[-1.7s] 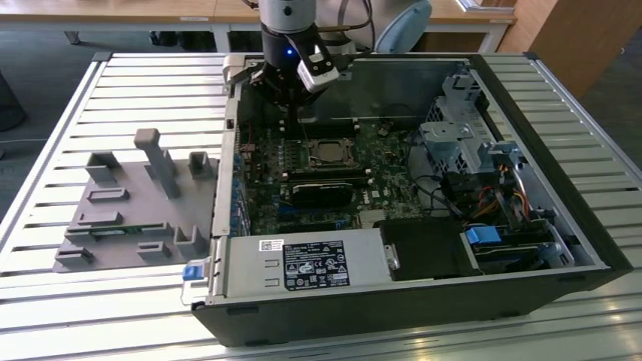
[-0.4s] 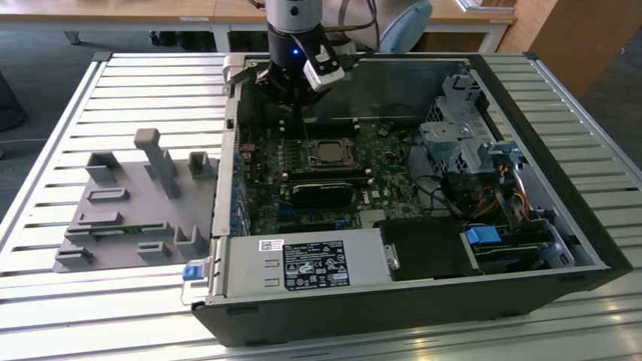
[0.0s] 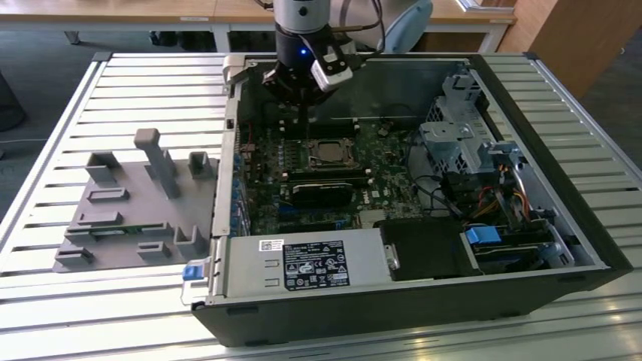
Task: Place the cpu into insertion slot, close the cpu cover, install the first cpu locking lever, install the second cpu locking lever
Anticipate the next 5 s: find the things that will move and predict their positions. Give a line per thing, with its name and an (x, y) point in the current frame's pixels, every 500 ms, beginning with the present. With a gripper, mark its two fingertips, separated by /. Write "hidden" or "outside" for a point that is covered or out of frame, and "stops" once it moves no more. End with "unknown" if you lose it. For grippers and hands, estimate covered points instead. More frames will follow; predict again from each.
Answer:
metal cpu locking lever: (308, 127) (319, 131) (324, 132) stops
gripper: (302, 126)/(301, 126) (309, 126)/(308, 126) (313, 126)/(313, 126) (313, 126)/(313, 126) (313, 126)/(313, 126) (313, 126)/(313, 126) (314, 127)/(314, 127) (320, 128)/(319, 128) (322, 130)/(322, 130) stops

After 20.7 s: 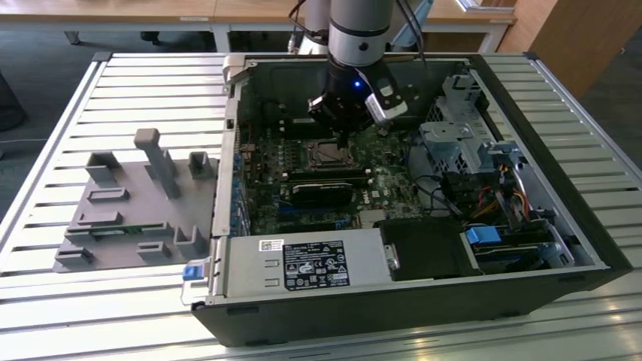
gripper: (340, 151)/(340, 151) (341, 154)/(341, 154) (342, 158)/(341, 158) (342, 161)/(342, 161) (339, 161)/(339, 161) (338, 163)/(338, 163) (333, 164)/(333, 164) (326, 164)/(326, 164) stops

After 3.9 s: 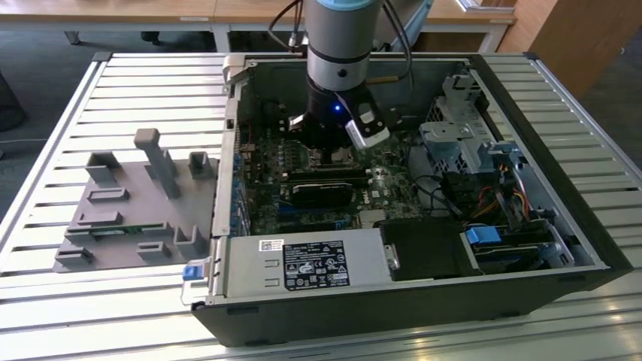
gripper: (325, 166)/(324, 166) (325, 166)/(324, 166) (324, 167)/(324, 167) (320, 168)/(319, 168) (316, 168)/(316, 168) (316, 169)/(316, 169) (315, 169)/(315, 169) (313, 171)/(313, 171) stops

